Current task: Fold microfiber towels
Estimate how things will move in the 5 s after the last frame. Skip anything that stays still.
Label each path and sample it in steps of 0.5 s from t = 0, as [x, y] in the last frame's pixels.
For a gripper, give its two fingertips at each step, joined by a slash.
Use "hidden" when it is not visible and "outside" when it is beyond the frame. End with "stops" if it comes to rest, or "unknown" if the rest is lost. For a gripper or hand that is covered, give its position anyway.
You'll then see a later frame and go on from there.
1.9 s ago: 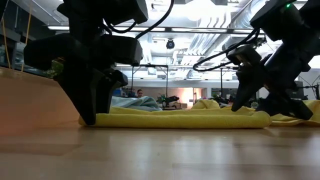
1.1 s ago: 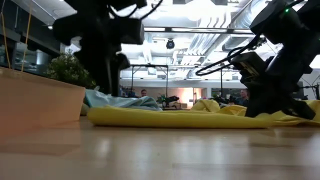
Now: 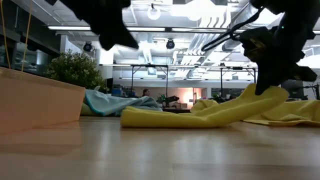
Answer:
folded yellow microfiber towel: [207, 112] [209, 106] [203, 104] [197, 101] [191, 99] [183, 101] [174, 102] [173, 104] [172, 109] stops
robot's left gripper: [138, 52]/[138, 52] [129, 99]/[129, 99] [124, 127]/[124, 127] [131, 125]/[131, 125] [131, 125]/[131, 125] [132, 125]/[132, 125] [133, 124]/[133, 124] [133, 124]/[133, 124] [133, 124]/[133, 124] [125, 108]/[125, 108] [152, 71]/[152, 71]
robot's right gripper: [258, 95]/[258, 95] [250, 82]/[250, 82] [245, 77]/[245, 77] [227, 58]/[227, 58] [193, 59]/[193, 59] [171, 76]/[171, 76] [157, 77]/[157, 77] [152, 82]/[152, 83] [149, 68]/[158, 85] [186, 57]/[195, 70] [200, 70]/[207, 80]

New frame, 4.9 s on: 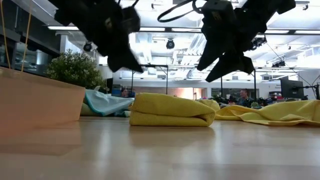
folded yellow microfiber towel: [171, 111] [171, 111] [170, 114] [168, 115] [167, 115] [168, 114] [186, 113] [181, 103] [183, 93] [185, 82] [175, 63]
translucent orange plastic bin: [36, 101] [36, 101] [36, 101] [36, 101] [36, 101] [36, 101] [36, 101] [37, 101] [46, 102] [55, 102] [66, 102]
robot's left gripper: [148, 71]/[148, 71] [154, 97]/[154, 97] [141, 121]/[141, 121] [141, 125]/[141, 125] [141, 125]/[141, 125] [141, 122]/[141, 122] [113, 80]/[113, 80] [61, 66]/[61, 66] [68, 107]/[68, 107] [111, 106]/[111, 106] [126, 55]/[126, 55]
robot's right gripper: [200, 70]/[207, 80] [198, 70]/[202, 77] [202, 92]/[204, 96] [186, 87]/[188, 92] [182, 117]/[183, 120] [192, 131]/[191, 131] [204, 117]/[204, 117] [197, 95]/[197, 95] [194, 93]/[194, 93] [199, 78]/[199, 78] [199, 57]/[199, 57]

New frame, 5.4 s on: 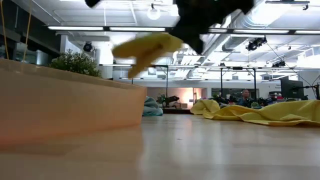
folded yellow microfiber towel: [146, 51] [73, 60] [85, 98] [91, 107] hidden hidden hidden hidden hidden hidden hidden
translucent orange plastic bin: [66, 102] [66, 102] [66, 102] [68, 102] [70, 102] [71, 102] [71, 102] [69, 102] [65, 102] [61, 102] [58, 102]
robot's left gripper: outside outside outside outside outside outside [106, 68]/[106, 68] [94, 98]/[94, 98] [77, 100]/[77, 100] [55, 97]/[55, 97] [73, 68]/[73, 68]
robot's right gripper: [162, 42]/[162, 42] [100, 50]/[100, 50] [117, 82]/[117, 82] [121, 89]/[123, 90] [124, 76]/[135, 85] [171, 61]/[178, 69] [199, 54]/[205, 69] [198, 52]/[204, 67] [196, 50]/[203, 66] [197, 50]/[203, 66] [196, 49]/[201, 63]

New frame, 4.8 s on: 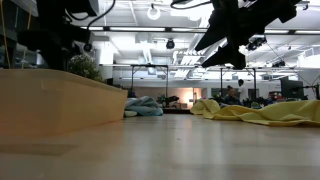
second yellow microfiber towel: [273, 114] [273, 114] [270, 113] [268, 113] [248, 100] [235, 91] [235, 90] [233, 89] [231, 90] [224, 98] [220, 102]
robot's left gripper: [65, 80]/[65, 80] [103, 33]/[103, 33] outside outside outside [179, 16]/[179, 13] [203, 35]/[204, 29] [205, 34]/[205, 30] [203, 35]/[203, 35] [178, 64]/[178, 64] [164, 71]/[164, 71]
robot's right gripper: [196, 51]/[202, 66] [234, 68]/[235, 75] [270, 117]/[272, 116] [272, 126]/[274, 126] [213, 47]/[213, 47] [213, 26]/[213, 26] [215, 25]/[215, 25] [210, 18]/[210, 18] [210, 20]/[210, 20] [264, 45]/[260, 57] outside

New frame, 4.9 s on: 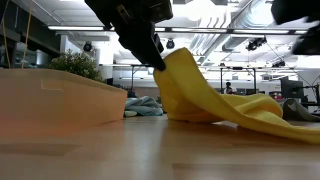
second yellow microfiber towel: [220, 102] [219, 102] [219, 102] [227, 85] [208, 67] [187, 53] [194, 55] [210, 64] [229, 73] [231, 86] [222, 96]
robot's left gripper: [164, 71]/[164, 71] [164, 71]/[164, 71] [164, 71]/[164, 71] [164, 62]/[164, 62] [159, 16]/[159, 16] [155, 3]/[155, 3] outside [156, 24]/[156, 24] [154, 45]/[154, 45] [162, 54]/[162, 54] [161, 71]/[161, 71]
robot's right gripper: outside outside outside outside [272, 14]/[272, 14] [239, 4]/[239, 4] [251, 7]/[251, 7] [302, 25]/[302, 25] outside outside [291, 75]/[291, 75]

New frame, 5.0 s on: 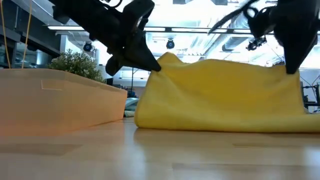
second yellow microfiber towel: [222, 96] [225, 93] [230, 98] [227, 104] [222, 106] [221, 107] [220, 107] [222, 111] [222, 113] [224, 121] [225, 123]
robot's left gripper: [161, 71]/[161, 71] [158, 58]/[158, 58] [154, 68]/[154, 68] [158, 82]/[158, 82] [153, 86]/[153, 86] [154, 85]/[154, 85] [154, 85]/[154, 85] [159, 94]/[159, 94] [161, 93]/[161, 93] [160, 94]/[164, 92] [160, 82]/[167, 78]
robot's right gripper: [291, 75]/[291, 75] outside outside [314, 78]/[314, 78] [306, 94]/[306, 94] [304, 94]/[304, 94] [300, 94]/[300, 94] [290, 94]/[290, 94] [284, 94]/[284, 94] [283, 94]/[285, 93] [278, 84]/[289, 82]

